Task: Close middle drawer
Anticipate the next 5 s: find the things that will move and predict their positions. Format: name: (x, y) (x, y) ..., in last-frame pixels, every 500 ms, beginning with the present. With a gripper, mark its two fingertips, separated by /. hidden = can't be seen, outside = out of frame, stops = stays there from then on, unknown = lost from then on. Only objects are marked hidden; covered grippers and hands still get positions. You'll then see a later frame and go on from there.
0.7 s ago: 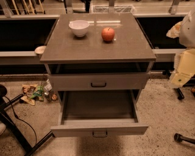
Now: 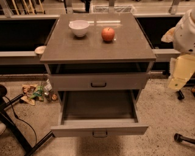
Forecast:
robot gripper: (162, 40)/(168, 90) (151, 61)/(158, 109) (140, 83)/(147, 128) (139, 85)/(146, 130) (129, 94)/(139, 138) (123, 108)/(131, 151) (120, 116)/(127, 155) (119, 120)/(125, 155) (119, 126)/(127, 155) (119, 131)/(128, 155) (118, 135)/(123, 149)

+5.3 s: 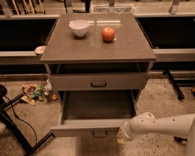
gray drawer with black handle: (99, 113) (99, 112) (99, 111) (99, 110) (99, 107) (99, 105) (99, 105) (99, 105) (99, 103) (99, 98) (99, 96)
robot gripper: (118, 136)/(118, 141) (117, 135)/(118, 139) (117, 134)/(118, 138) (116, 130)/(117, 134) (115, 126)/(116, 129) (115, 126)/(116, 130) (115, 126)/(116, 130) (115, 124)/(116, 133) (117, 116)/(117, 141) (116, 109)/(117, 134) (113, 108)/(114, 121)

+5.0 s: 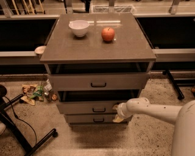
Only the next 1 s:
robot gripper: (113, 108)/(114, 121) (114, 104)/(115, 122) (115, 101)/(117, 123)

